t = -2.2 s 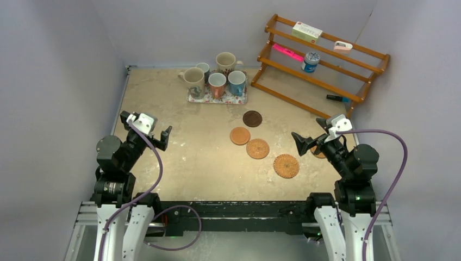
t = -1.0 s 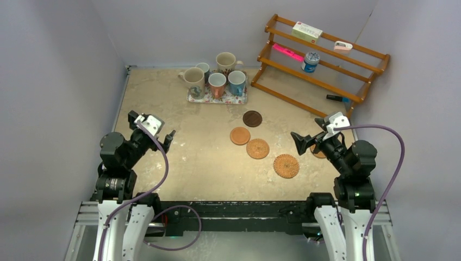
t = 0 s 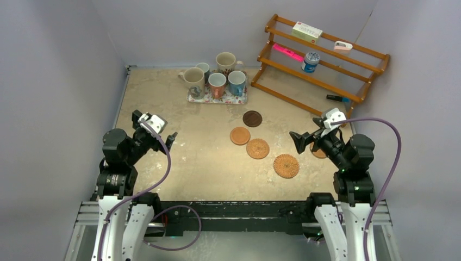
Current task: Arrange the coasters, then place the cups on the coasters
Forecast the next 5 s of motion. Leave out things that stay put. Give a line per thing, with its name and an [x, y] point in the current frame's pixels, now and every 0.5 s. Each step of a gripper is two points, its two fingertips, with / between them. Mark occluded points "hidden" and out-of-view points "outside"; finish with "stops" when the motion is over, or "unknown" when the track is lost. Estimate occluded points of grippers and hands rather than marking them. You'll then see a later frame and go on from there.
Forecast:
robot's right gripper: [291, 130]/[312, 118] [281, 132]/[299, 120] [267, 138]/[283, 125] [259, 135]/[271, 118] [257, 139]/[265, 120] [256, 148]/[262, 128] [252, 141]/[261, 123] [256, 143]/[265, 125] [266, 148]/[272, 129] [283, 161]/[288, 141] [284, 166]/[287, 146]

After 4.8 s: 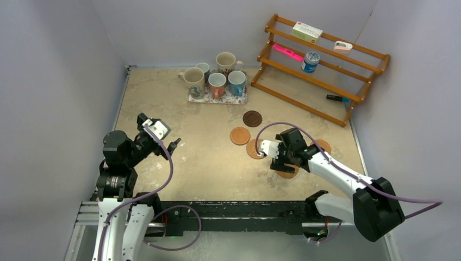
large woven coaster: [286, 166] [270, 167] [246, 175] [231, 171] [225, 169] [225, 169] [225, 169] [225, 169] [217, 163] [204, 153] [183, 139]
robot's left gripper: [162, 119]/[181, 138] [162, 119]/[180, 138] [162, 119]/[180, 137] [171, 120]/[185, 139] [189, 112]/[201, 132] [219, 131]/[225, 153] [224, 141]/[226, 163] [227, 145]/[227, 166] [224, 142]/[226, 163] [200, 132]/[206, 151] [170, 121]/[182, 138]
robot's right gripper: [285, 165]/[288, 145] [269, 167]/[268, 147] [243, 176]/[237, 155] [219, 158]/[221, 135] [251, 140]/[263, 118] [260, 148]/[272, 126] [261, 152]/[272, 129] stops

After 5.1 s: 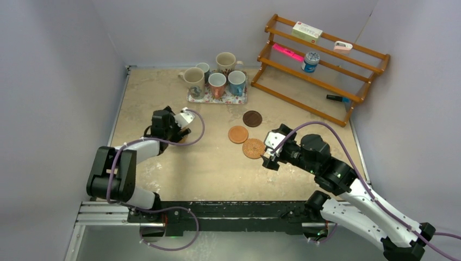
large woven coaster: [176, 135] [151, 128] [140, 128] stops
smooth orange coaster: [238, 134] [238, 134] [238, 134] [238, 134] [238, 134] [238, 134] [238, 134] [238, 134] [237, 134] [225, 134] [204, 138]
robot's left gripper: [162, 118]/[176, 133] [132, 116]/[150, 127] [120, 118]/[138, 127] [120, 119]/[138, 128] [139, 112]/[156, 125] [180, 120]/[192, 138] [213, 115]/[221, 135] [232, 115]/[238, 135] [228, 115]/[235, 134] [210, 115]/[219, 133] [183, 121]/[195, 137]
robot's right gripper: [261, 154]/[271, 131] [261, 155]/[271, 131] [261, 155]/[271, 131] [260, 155]/[271, 132] [260, 155]/[270, 132] [259, 154]/[267, 133] [263, 149]/[271, 128] [273, 143]/[287, 124] [270, 146]/[285, 126] stops

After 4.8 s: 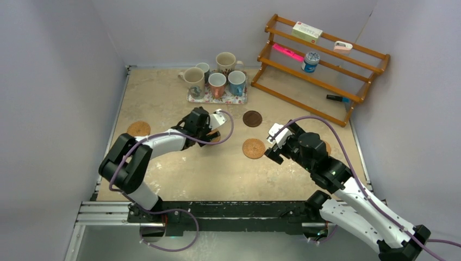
smooth orange coaster: [211, 136] [190, 142] [186, 141] [185, 140] [185, 140] [184, 138] [181, 134] [178, 133] stops
robot's left gripper: [192, 119]/[204, 136] [168, 122]/[183, 137] [162, 122]/[177, 137] [163, 118]/[178, 132] [165, 120]/[180, 135] [164, 117]/[179, 131] [160, 115]/[175, 128] [156, 114]/[171, 126] [156, 106]/[174, 119] [154, 123]/[174, 138] [155, 125]/[175, 140]
robot's right gripper: [269, 146]/[284, 127] [269, 148]/[283, 128] [269, 145]/[284, 127] [270, 140]/[286, 122] [270, 139]/[286, 121] [271, 138]/[287, 120] [271, 138]/[288, 120] [271, 138]/[288, 120] [266, 135]/[281, 117] [247, 114]/[261, 97] [257, 105]/[273, 93]

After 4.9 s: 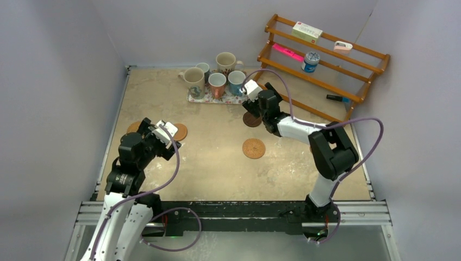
dark brown coaster: [252, 118] [252, 118] [252, 118] [247, 123] [239, 130] [229, 136] [219, 137] [215, 136] [215, 136] [214, 135] [215, 132]
robot's right gripper: [256, 105]/[271, 92] [254, 107]/[269, 95] [251, 113]/[264, 100] [245, 121]/[257, 107] [236, 128]/[245, 112] [221, 135]/[228, 117] [212, 133]/[219, 116] [208, 132]/[215, 115] [208, 130]/[216, 113] [211, 127]/[219, 110] [213, 124]/[221, 107]

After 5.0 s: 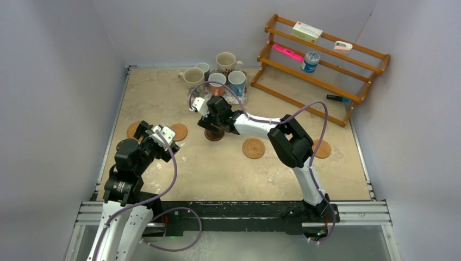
robot's left gripper: [154, 125]/[174, 141] [154, 125]/[174, 141] [154, 125]/[174, 140] [158, 117]/[177, 133] [162, 115]/[177, 131] [163, 123]/[176, 140] [167, 123]/[179, 140] [168, 123]/[179, 139] [166, 117]/[181, 134] [165, 125]/[181, 141] [163, 125]/[180, 141]
robot's right gripper: [213, 124]/[222, 107] [214, 123]/[222, 106] [216, 123]/[224, 106] [224, 119]/[234, 100] [253, 135]/[264, 117] [256, 137]/[269, 119] [257, 135]/[270, 117] [257, 136]/[269, 118] [259, 144]/[269, 127] [298, 132]/[314, 118] [322, 142]/[340, 129]

